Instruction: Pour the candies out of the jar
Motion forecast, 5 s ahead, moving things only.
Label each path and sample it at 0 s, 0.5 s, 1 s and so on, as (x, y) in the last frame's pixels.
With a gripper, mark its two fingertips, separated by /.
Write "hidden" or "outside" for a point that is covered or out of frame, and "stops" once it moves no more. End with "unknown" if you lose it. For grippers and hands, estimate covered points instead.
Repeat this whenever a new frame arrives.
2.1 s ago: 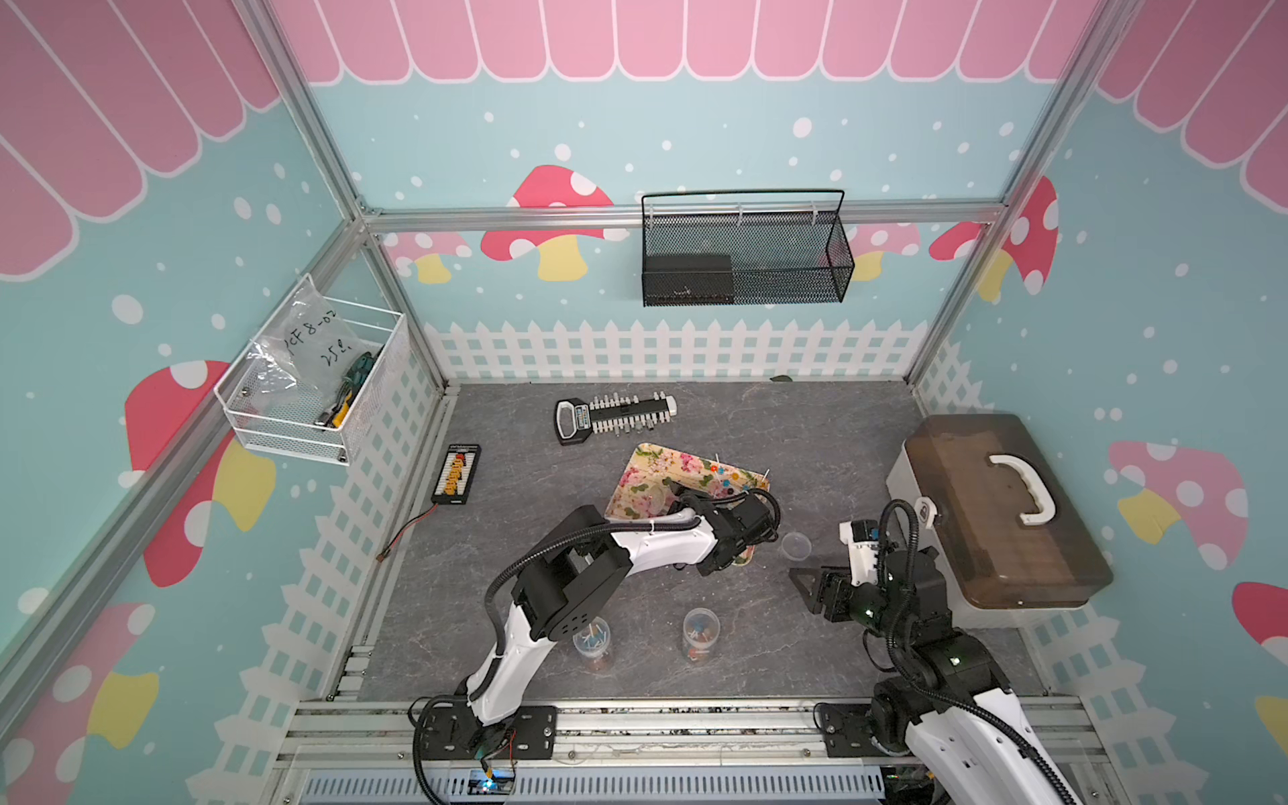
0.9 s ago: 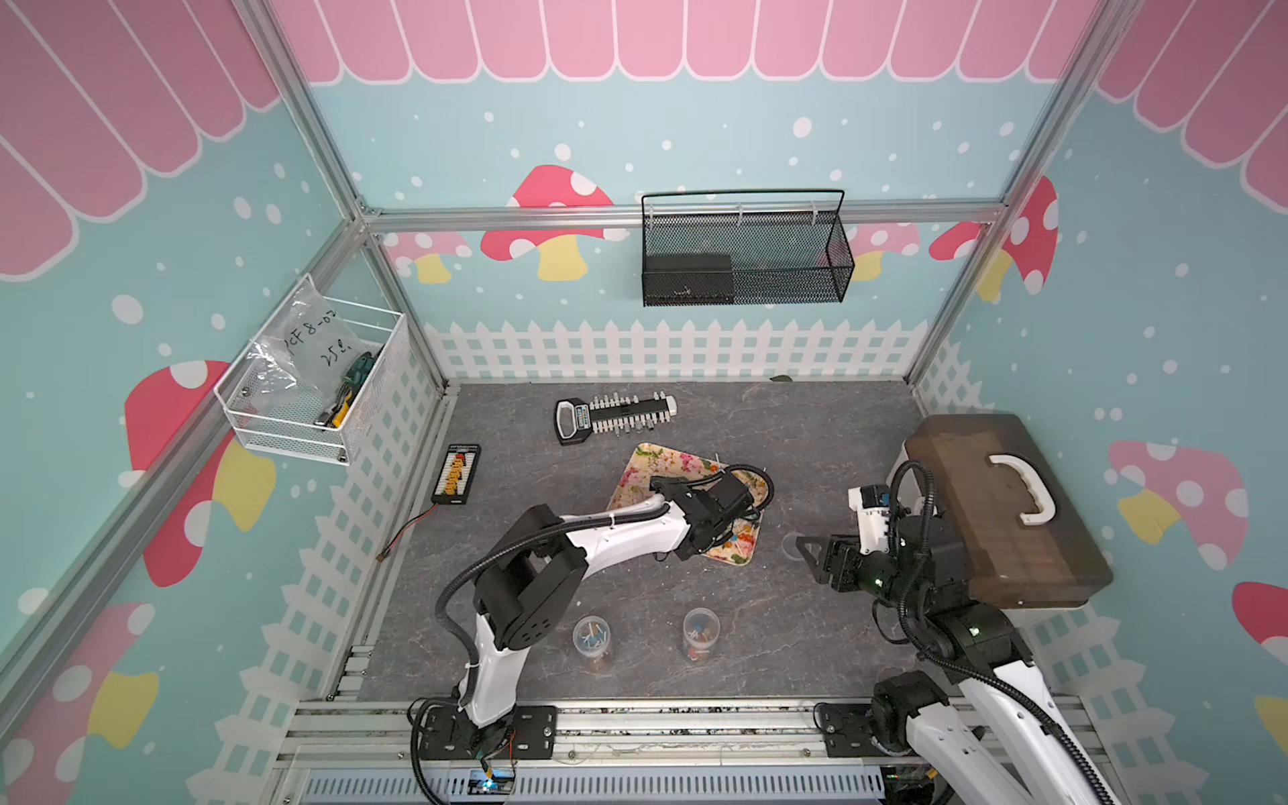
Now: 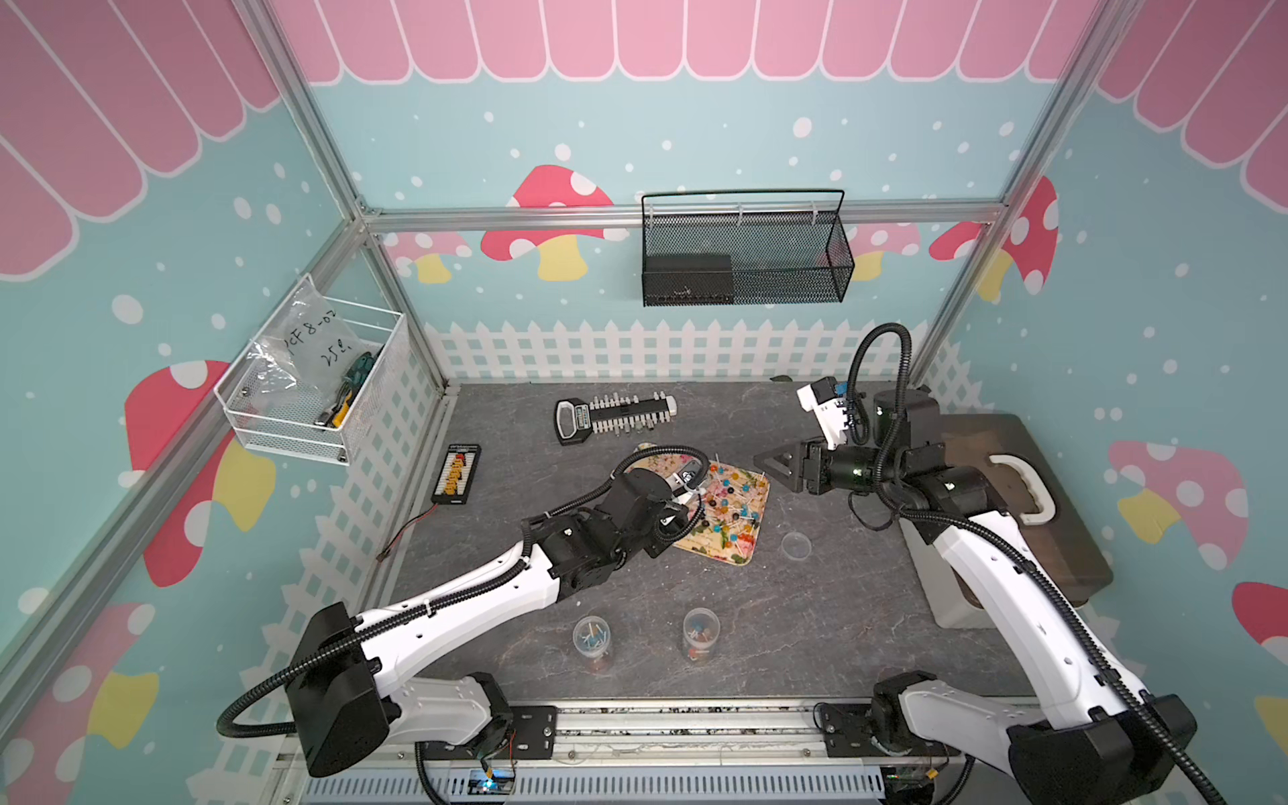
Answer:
empty clear plastic jar: (686, 493) (694, 496) (699, 497) (719, 460) (766, 444) (781, 448) (783, 447) (783, 447) hidden (783, 447) (783, 447)
robot's left gripper: (661, 485)/(683, 510) (679, 498)/(699, 524) (683, 501)/(702, 527) (656, 492)/(698, 533) (621, 510)/(669, 540) (620, 522)/(668, 548) (625, 525)/(672, 550) (617, 511)/(667, 532) (584, 472)/(642, 477) (578, 465)/(632, 465) (598, 478)/(647, 477)
robot's right gripper: (755, 459)/(771, 456) (715, 478)/(724, 473) (710, 487)/(712, 486) (733, 448)/(735, 447) (787, 418)/(788, 417) (792, 436)/(793, 435) (790, 438)/(800, 435) (792, 417)/(809, 412) (777, 429)/(797, 420) (751, 524)/(768, 509) (738, 591)/(755, 573)

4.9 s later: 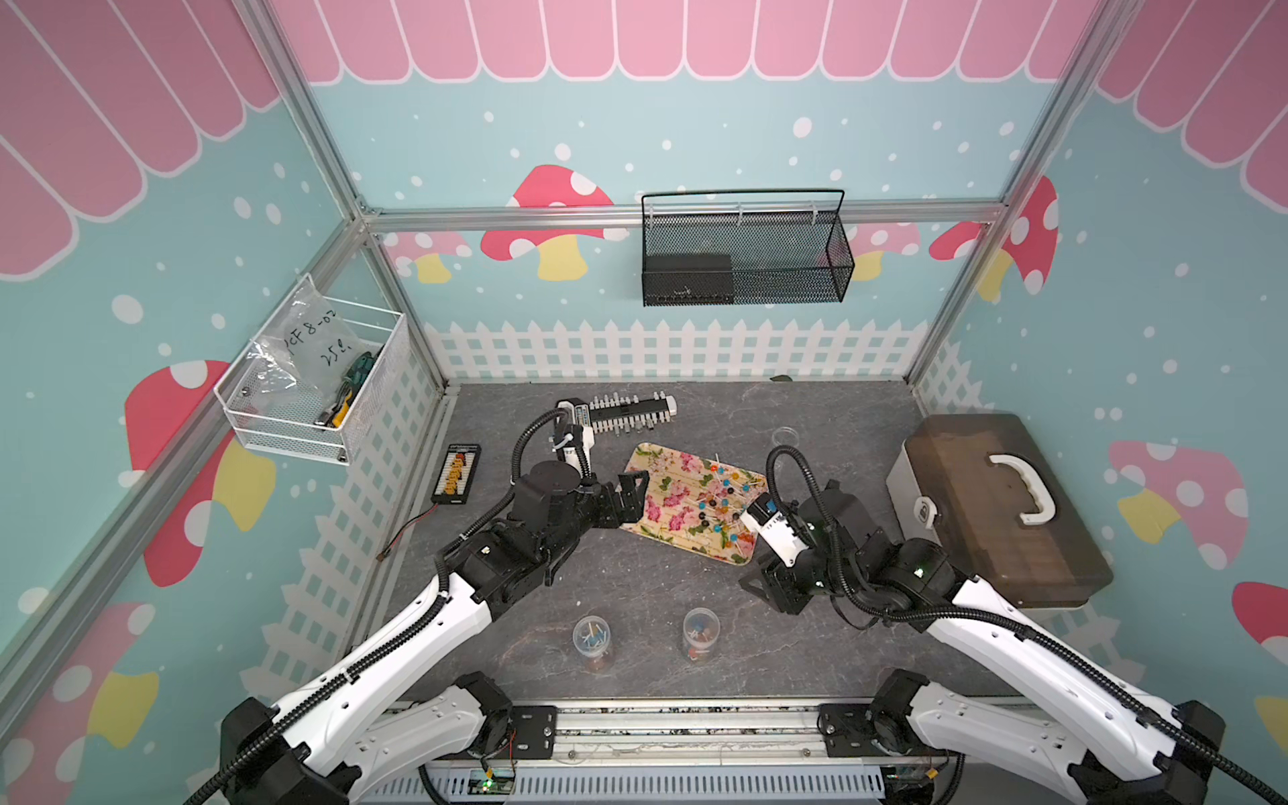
clear jar of lollipop candies: (700, 634) (685, 525) (685, 502) (686, 501) (676, 495) (674, 485) stops
clear round jar lid: (700, 626) (697, 507) (698, 481) (698, 481) (688, 475) (684, 465) (692, 467) (692, 467) stops
robot's left gripper: (596, 476)/(647, 475) (602, 486)/(650, 483) (601, 487)/(649, 482) (600, 486)/(648, 482) (602, 488)/(650, 485) (614, 492)/(658, 503) (660, 502)/(695, 535) (672, 499)/(698, 535) (688, 510)/(704, 540) (692, 514)/(705, 541) (678, 504)/(697, 527)
robot's right gripper: (741, 583)/(758, 566) (713, 632)/(730, 604) (695, 644)/(715, 610) (692, 638)/(710, 610) (691, 618)/(707, 596) (683, 545)/(698, 526) (682, 497)/(691, 478) (690, 498)/(693, 480) (695, 498)/(698, 481) (695, 496)/(697, 479) (711, 462)/(728, 451)

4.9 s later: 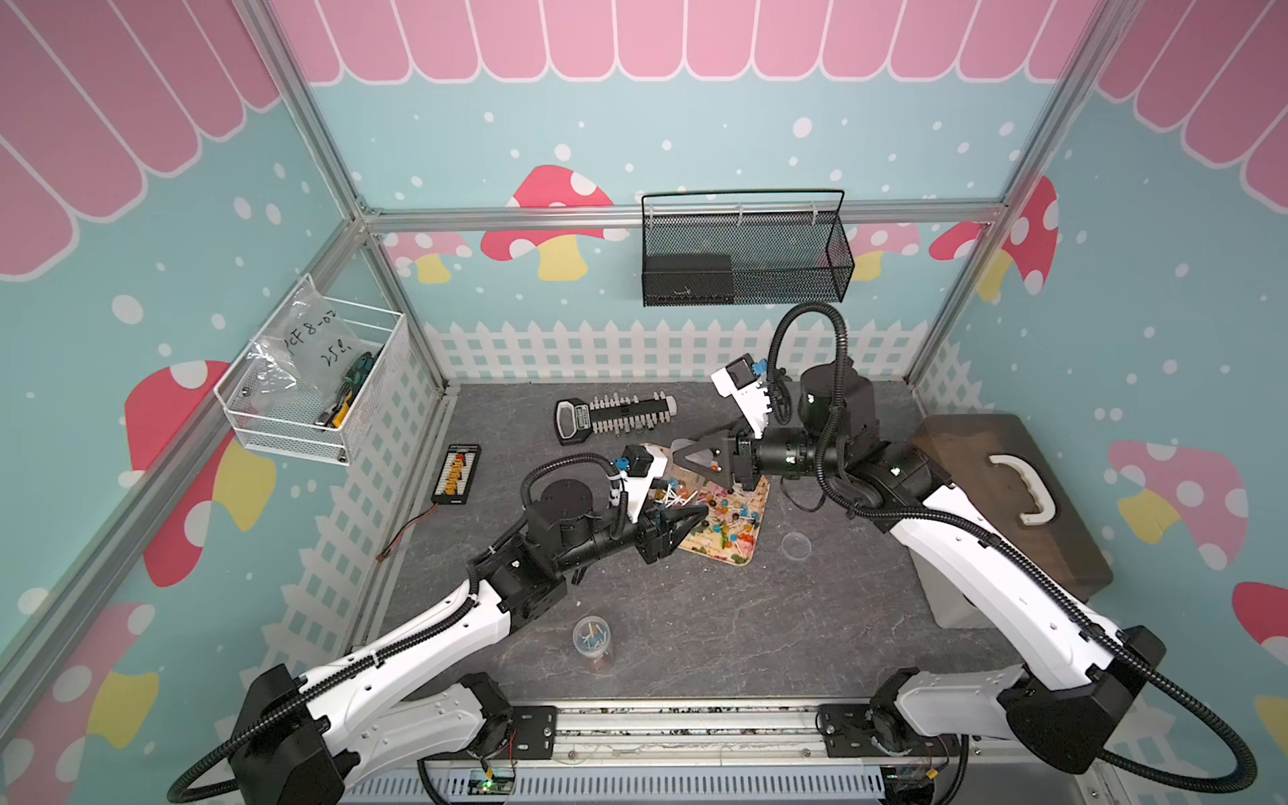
robot's right gripper: (701, 474)/(714, 458) (695, 449)/(715, 444) (678, 459)/(698, 453) (675, 460)/(690, 456) (681, 463)/(685, 445) (691, 479)/(684, 454) (691, 476)/(683, 435) (711, 448)/(730, 432) (687, 473)/(710, 459) (684, 467)/(698, 456) (692, 481)/(688, 454)

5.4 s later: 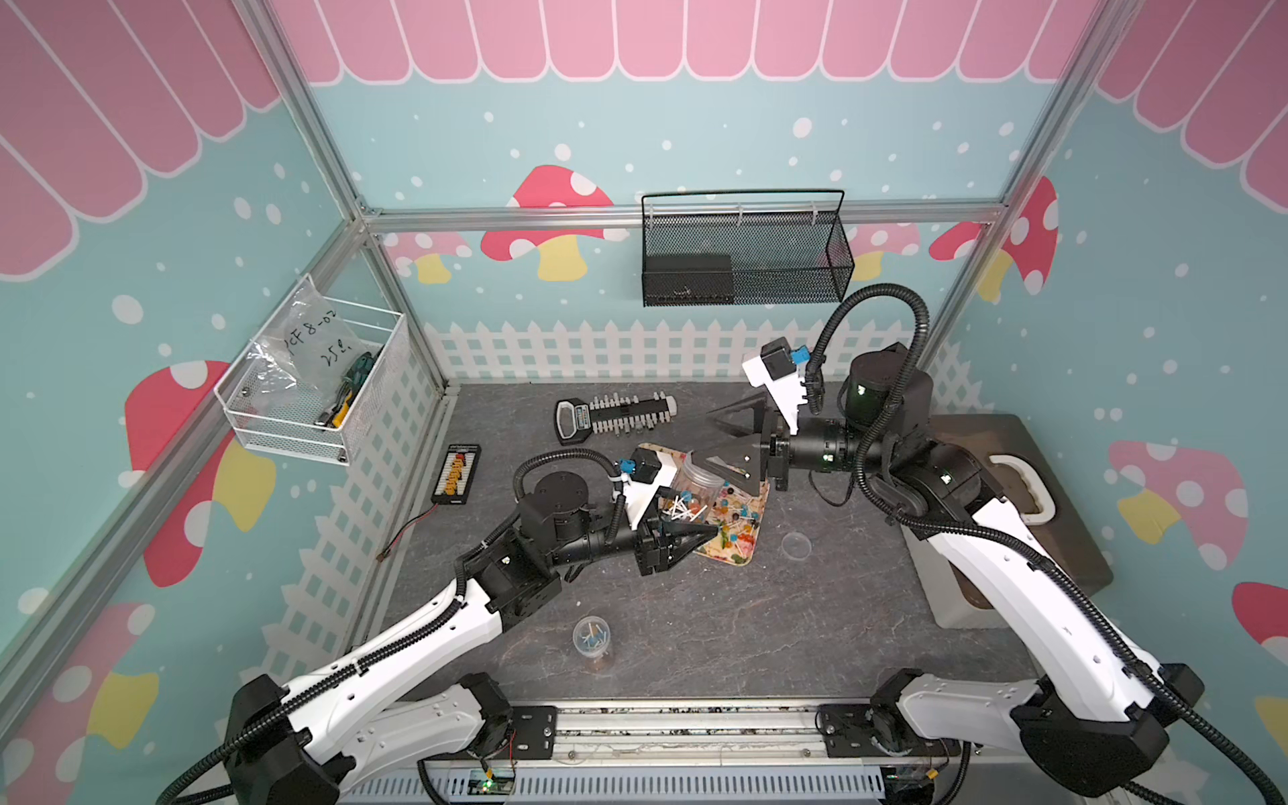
robot's right gripper: (695, 489)/(691, 439) (694, 456)/(714, 437) (694, 468)/(714, 453) (690, 467)/(704, 457) (692, 482)/(691, 455) (702, 489)/(702, 435) (696, 469)/(712, 445) (690, 472)/(706, 454) (690, 475)/(701, 460) (698, 492)/(694, 461) (703, 505)/(695, 446)

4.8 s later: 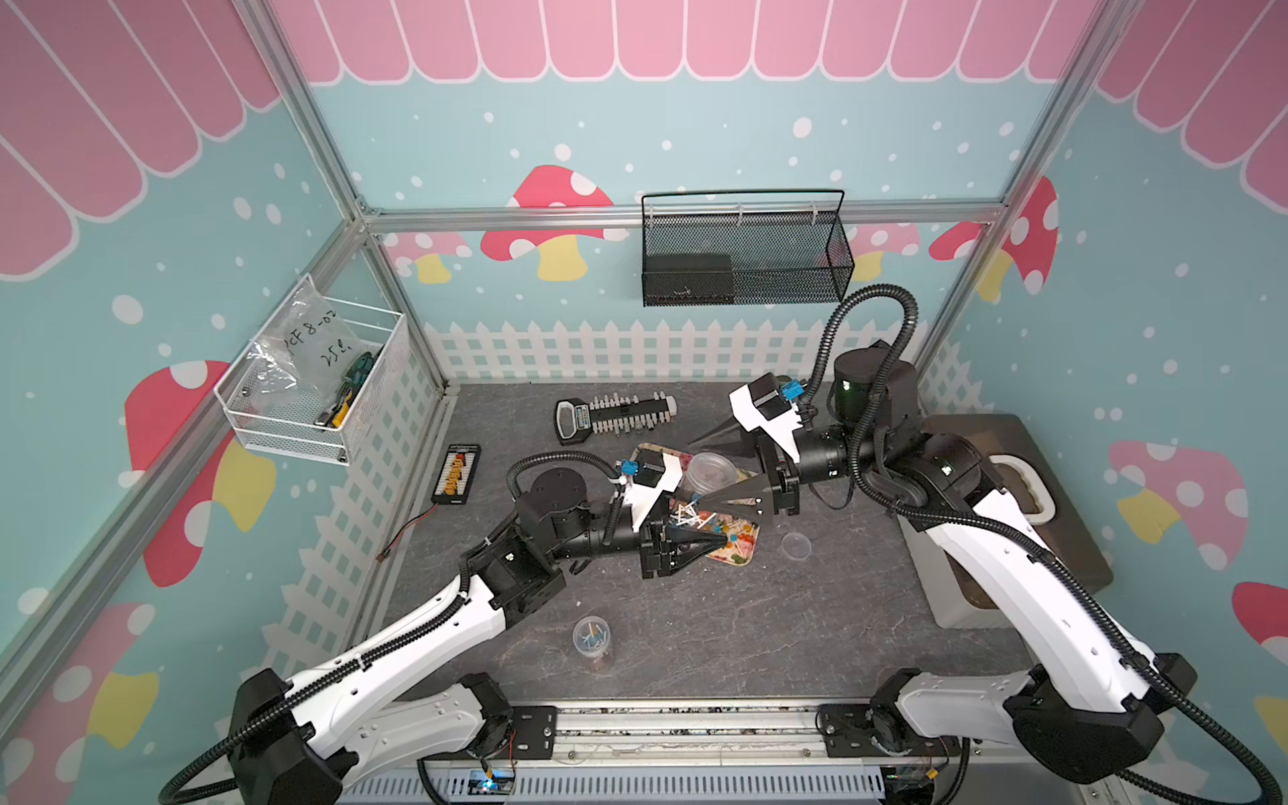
robot's right gripper: (699, 502)/(692, 453) (705, 470)/(714, 428) (698, 472)/(716, 449) (692, 474)/(705, 458) (695, 480)/(700, 453) (698, 490)/(696, 453) (707, 463)/(718, 416) (699, 469)/(719, 444) (684, 473)/(703, 453) stops

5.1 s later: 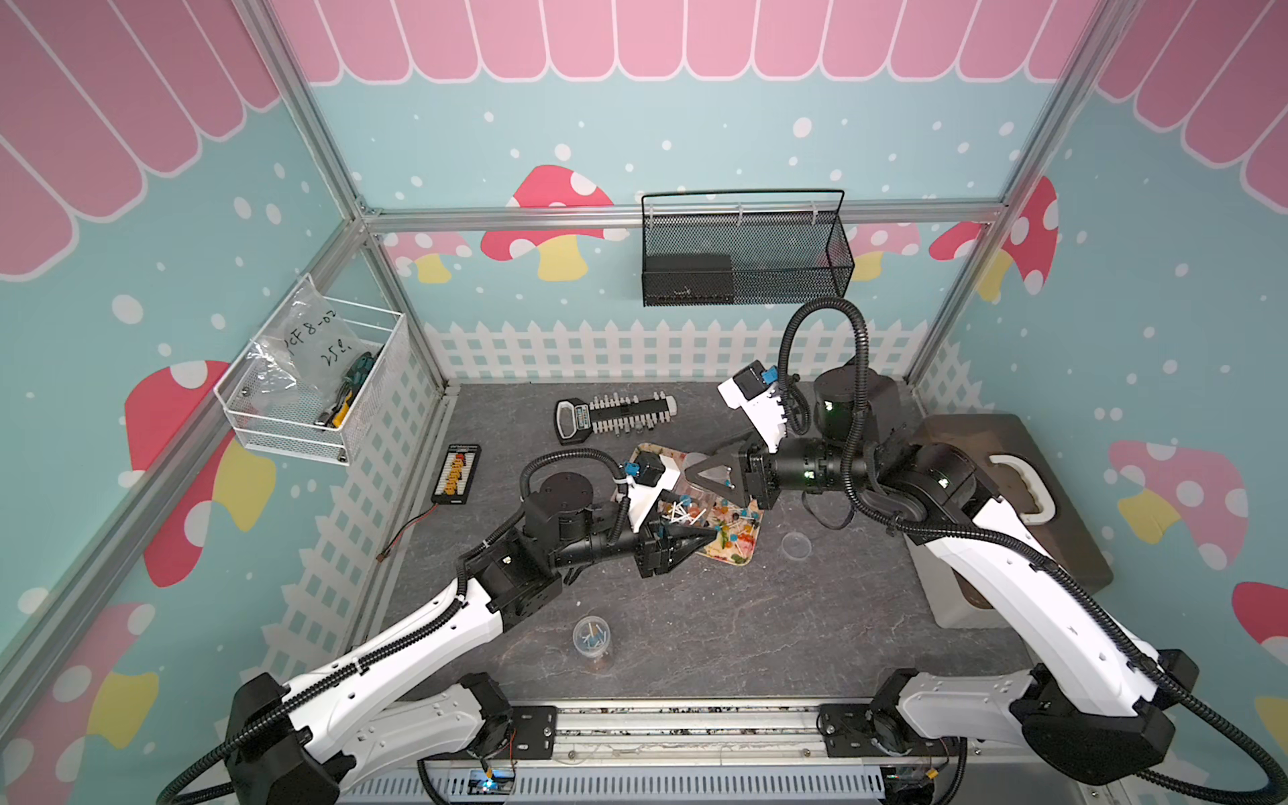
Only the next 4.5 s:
clear round jar lid: (702, 471) (700, 471) (700, 473) (699, 466) (700, 465) (702, 465) (707, 471) (725, 469) (741, 495) (741, 566)
robot's right gripper: (688, 472)/(702, 457) (692, 489)/(692, 457) (691, 506)/(688, 450) (699, 468)/(717, 433) (686, 479)/(708, 452) (685, 475)/(697, 460) (693, 496)/(692, 462) (696, 485)/(697, 451) (717, 507)/(726, 480) (726, 576)/(739, 559)

